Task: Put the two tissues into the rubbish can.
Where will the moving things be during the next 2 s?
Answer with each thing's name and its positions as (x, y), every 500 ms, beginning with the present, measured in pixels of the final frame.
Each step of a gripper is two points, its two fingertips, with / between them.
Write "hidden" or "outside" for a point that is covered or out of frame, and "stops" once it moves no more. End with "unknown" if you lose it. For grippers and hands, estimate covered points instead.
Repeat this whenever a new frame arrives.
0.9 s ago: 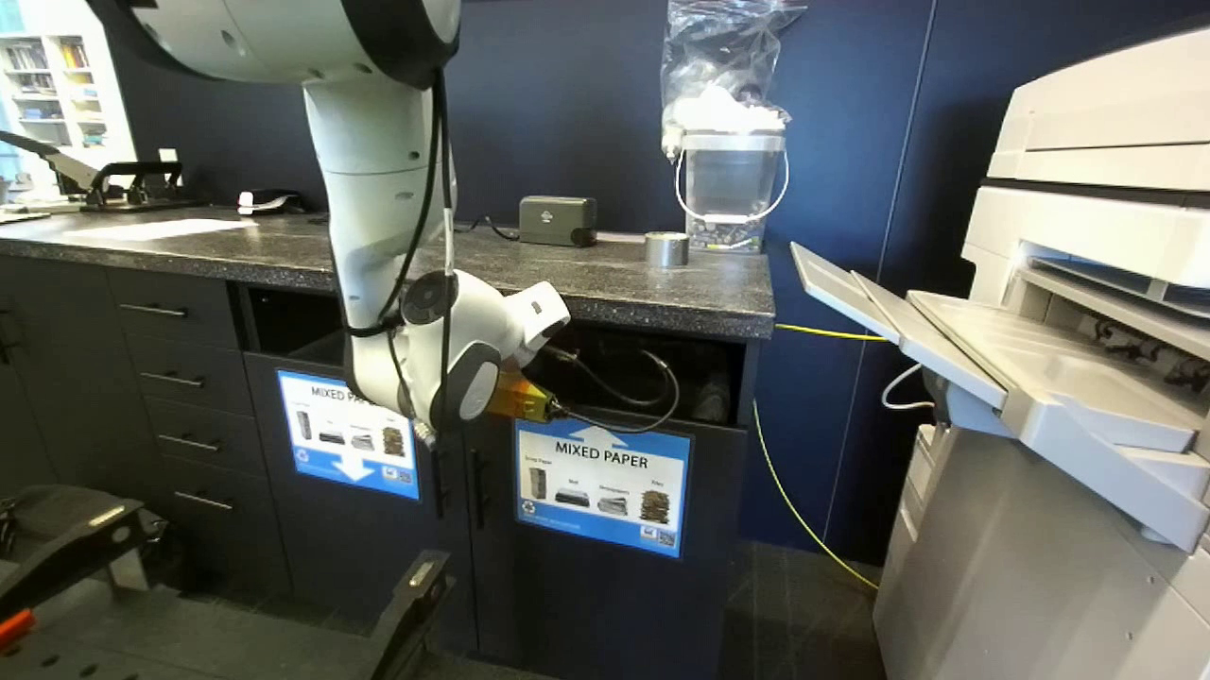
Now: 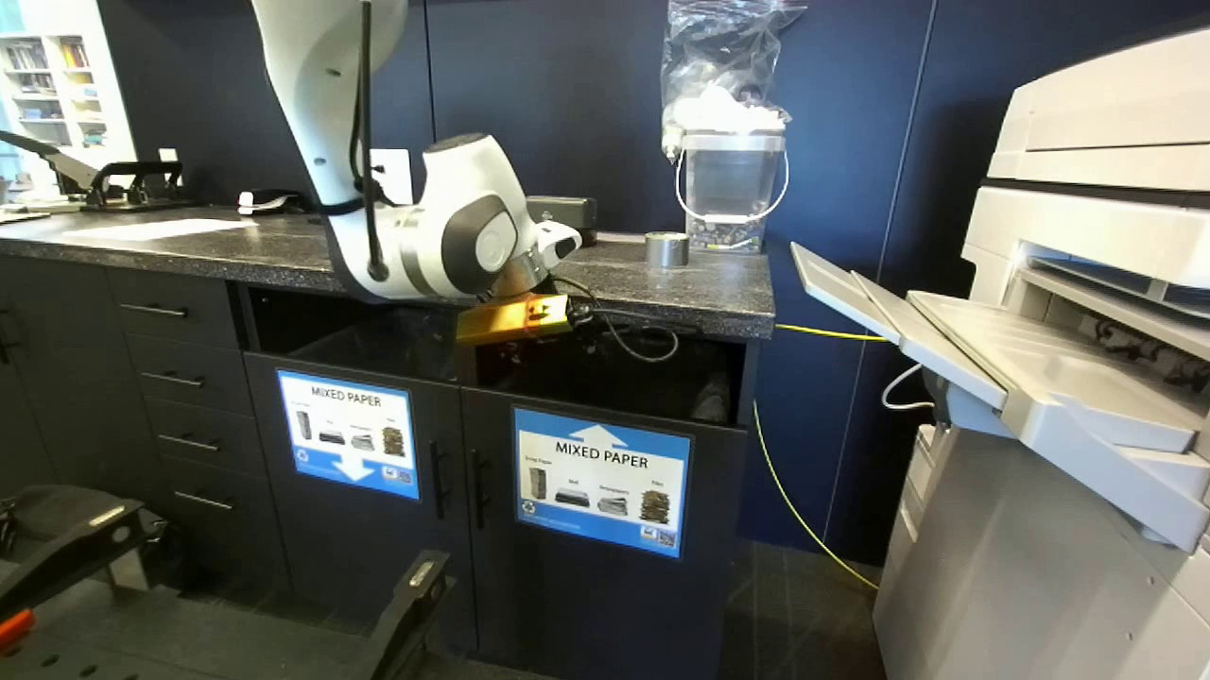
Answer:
gripper: (589, 363)/(534, 370) (557, 295)/(493, 302) (542, 165)/(459, 168) (496, 63)/(397, 65) (473, 32)/(365, 36)

